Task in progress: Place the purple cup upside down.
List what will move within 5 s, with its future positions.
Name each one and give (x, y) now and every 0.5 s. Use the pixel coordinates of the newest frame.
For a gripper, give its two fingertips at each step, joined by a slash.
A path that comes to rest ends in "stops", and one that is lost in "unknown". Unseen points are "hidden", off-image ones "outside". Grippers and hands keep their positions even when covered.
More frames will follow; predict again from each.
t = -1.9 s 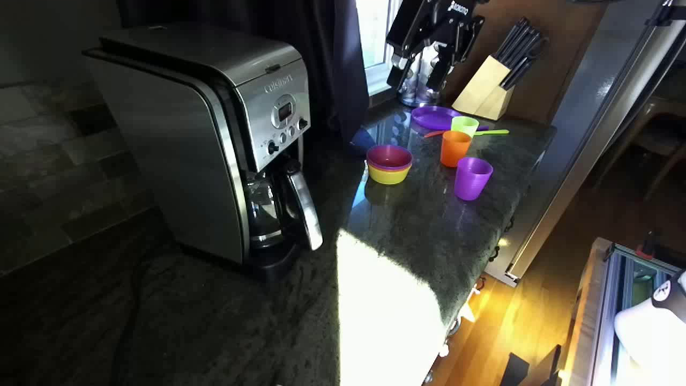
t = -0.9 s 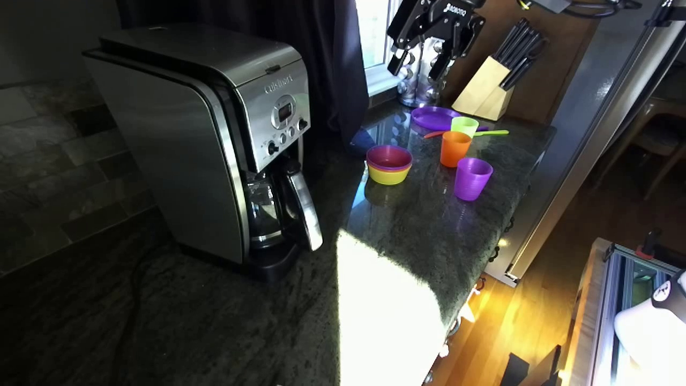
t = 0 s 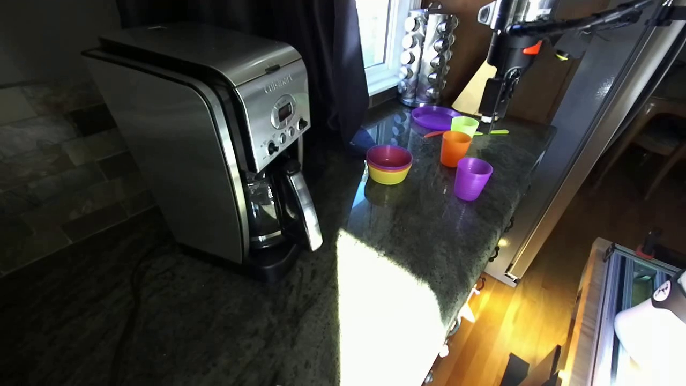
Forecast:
purple cup: (472, 178) (472, 178) (472, 178) (472, 178) (470, 178) (469, 179) (467, 179) (462, 180) (459, 181) (458, 181) (451, 178)
gripper: (497, 116)/(485, 132) (507, 137)/(488, 147) (509, 145)/(479, 147) (495, 153)/(460, 149) (487, 167)/(451, 161) (481, 177)/(446, 169) (477, 184)/(443, 176) (470, 189)/(436, 178) (470, 192)/(435, 181) (470, 193)/(434, 184) (461, 194)/(436, 187)

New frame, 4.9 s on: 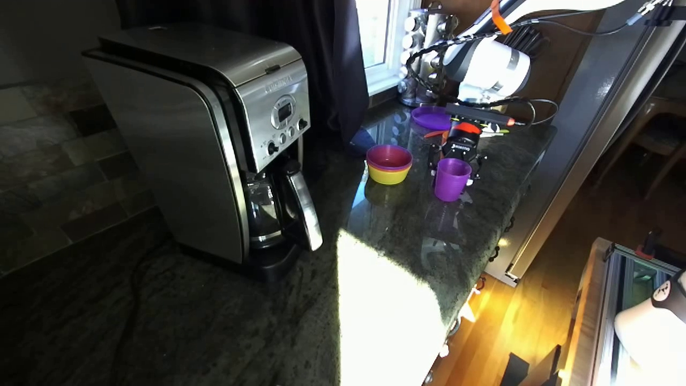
purple cup: (451, 179) (448, 171) (449, 161) (450, 150) (454, 142) (462, 141) (473, 136) (488, 126) hidden hidden hidden
gripper: (461, 194)/(436, 188) (458, 187)/(432, 181) (463, 169)/(436, 163) (461, 158)/(433, 149) (468, 149)/(442, 139) (481, 143)/(454, 134) (497, 135)/(469, 128) (512, 120)/(482, 116) (509, 111)/(478, 109) (486, 108)/(456, 108) (483, 113)/(454, 113)

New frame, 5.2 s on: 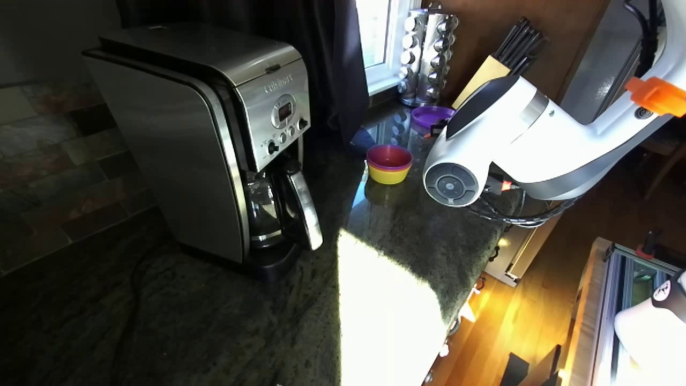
gripper: (482, 118)/(453, 118) (480, 122)/(452, 123) (481, 122)/(453, 123) (494, 108)/(465, 109) (485, 120)/(457, 122) (471, 123)/(444, 125) (466, 128)/(440, 130) (464, 130)/(438, 131) (463, 130)/(437, 131) (467, 131)/(431, 133) (465, 126)/(428, 127)

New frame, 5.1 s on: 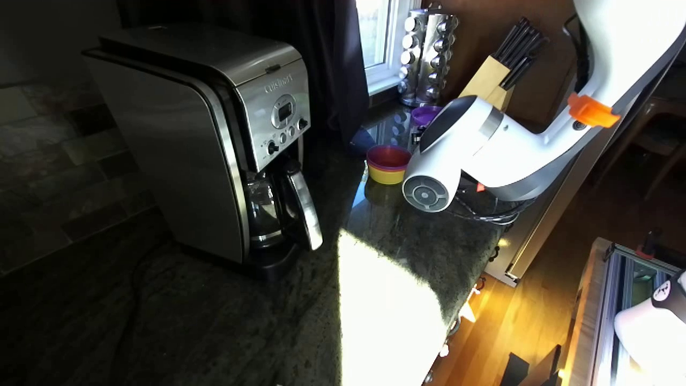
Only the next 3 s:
gripper: (465, 124)/(428, 125) (469, 113)/(431, 112) (495, 95)/(455, 95) (492, 90)/(454, 94) (490, 107)/(457, 114) (495, 106)/(464, 117) (495, 114)/(465, 125)

